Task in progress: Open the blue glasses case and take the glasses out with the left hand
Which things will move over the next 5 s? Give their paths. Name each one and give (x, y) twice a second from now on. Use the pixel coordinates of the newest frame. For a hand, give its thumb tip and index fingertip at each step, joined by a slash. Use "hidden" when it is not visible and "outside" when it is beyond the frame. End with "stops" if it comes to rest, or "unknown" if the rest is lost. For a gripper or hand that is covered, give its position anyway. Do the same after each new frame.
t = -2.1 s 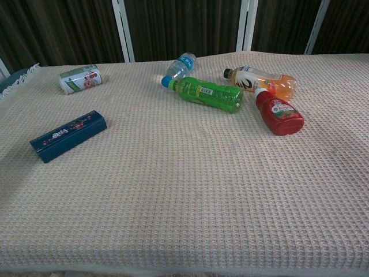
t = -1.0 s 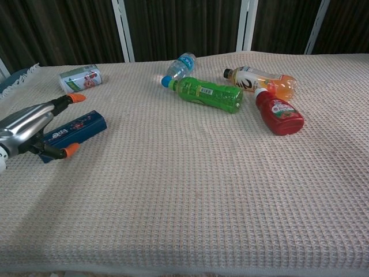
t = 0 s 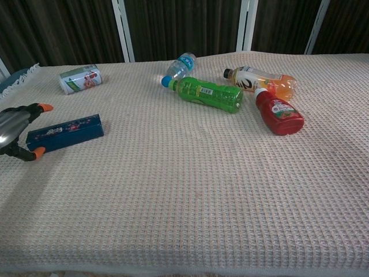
left robot hand: (44, 148)/(52, 108) (42, 142)/(50, 103) (52, 137)/(60, 105) (65, 134)/(73, 112) (68, 134)/(76, 120) (68, 134)/(75, 124) (69, 133)/(76, 125) (65, 119)/(69, 117) (65, 106)/(74, 100) (44, 108)/(58, 113) (27, 124)/(43, 135)

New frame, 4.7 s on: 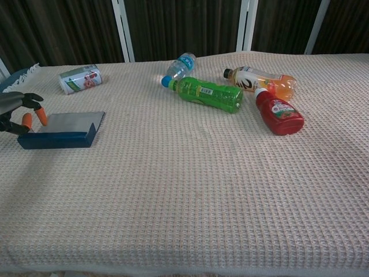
blue glasses case: (62, 131) (58, 140) (54, 153) (57, 174) (71, 178) (76, 181) (78, 182) (78, 182) (73, 186) (63, 194) (59, 199)
thin-framed glasses: hidden hidden hidden (69, 175) (86, 178) (96, 177) (99, 176) (99, 176) (93, 175) (79, 175) (69, 180)
left robot hand: (29, 114)/(45, 125) (26, 130)/(41, 141) (29, 151)/(42, 161) (49, 174)/(62, 183) (65, 174)/(82, 183) (82, 160)/(97, 171) (99, 139)/(111, 150) (105, 131)/(122, 137) (92, 136)/(105, 147) (61, 137)/(73, 151) (41, 147)/(53, 160)

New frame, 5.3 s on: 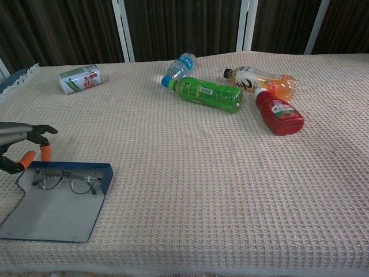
blue glasses case: (59, 200) (59, 201) (59, 201) (59, 201) (59, 201) (59, 201) (58, 202) (58, 201) (65, 178) (65, 156) (65, 145)
thin-framed glasses: (67, 181) (67, 181) (67, 181) (67, 181) (67, 181) (67, 181) (66, 182) (65, 181) (72, 160) (66, 141) (62, 144)
left robot hand: (33, 152)/(46, 164) (60, 154)/(78, 145) (68, 161)/(87, 149) (64, 170)/(83, 157) (64, 172)/(80, 161) (66, 171)/(78, 164) (67, 171)/(77, 165) (67, 170)/(77, 164) (72, 149)/(81, 143) (67, 129)/(74, 122) (65, 119)/(71, 112)

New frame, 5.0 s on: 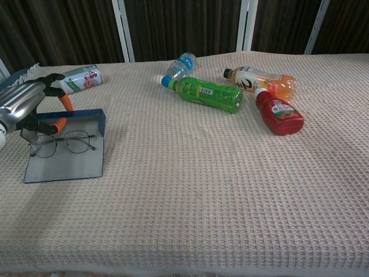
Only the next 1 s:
blue glasses case: (65, 145) (60, 139) (57, 137)
thin-framed glasses: (62, 144) (58, 173) (58, 173)
left robot hand: (65, 119)/(71, 112) (61, 114)/(66, 107) (58, 117)/(62, 112)

